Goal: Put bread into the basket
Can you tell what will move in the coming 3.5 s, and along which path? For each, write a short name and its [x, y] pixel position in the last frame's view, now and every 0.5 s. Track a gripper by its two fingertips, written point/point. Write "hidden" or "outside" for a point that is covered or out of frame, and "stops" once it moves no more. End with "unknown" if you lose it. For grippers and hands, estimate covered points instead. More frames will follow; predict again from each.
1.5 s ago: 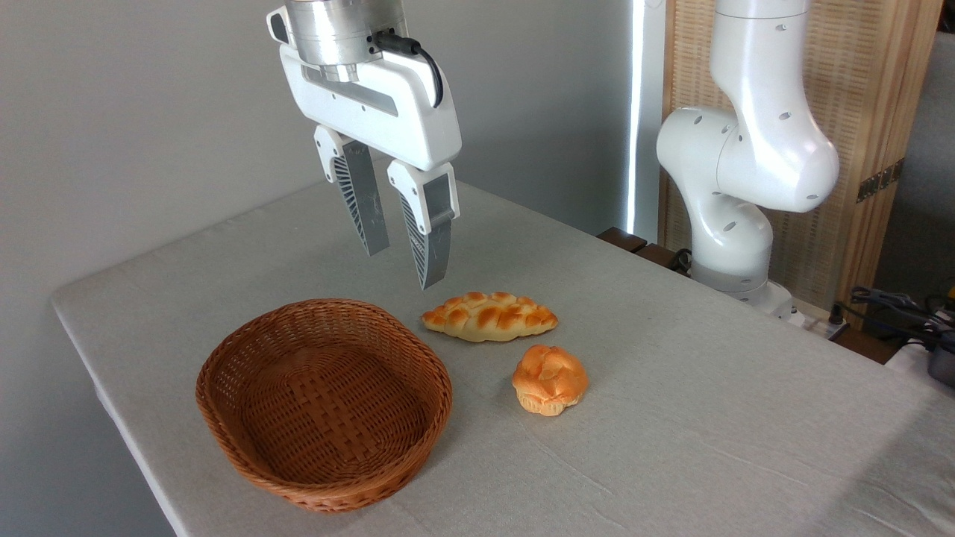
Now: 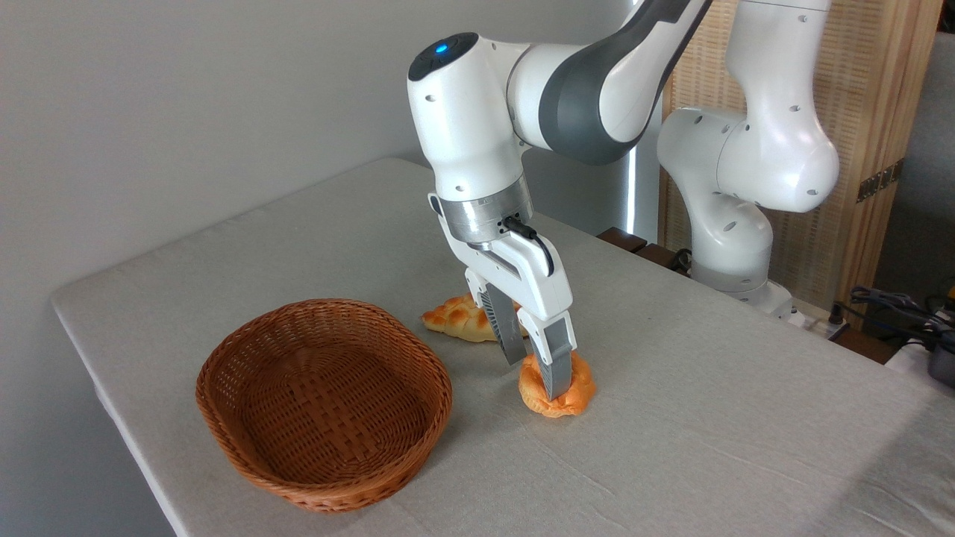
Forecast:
round orange bread roll: [557, 382] [506, 366] [455, 351] [366, 407] [356, 425] stops
robot gripper: [518, 359]/[560, 395] [476, 345]/[505, 374] [434, 331]/[450, 353] [358, 383]/[357, 412] [354, 402]/[352, 429] [301, 353]/[323, 396] [352, 265]/[400, 302] [381, 256]/[434, 290]

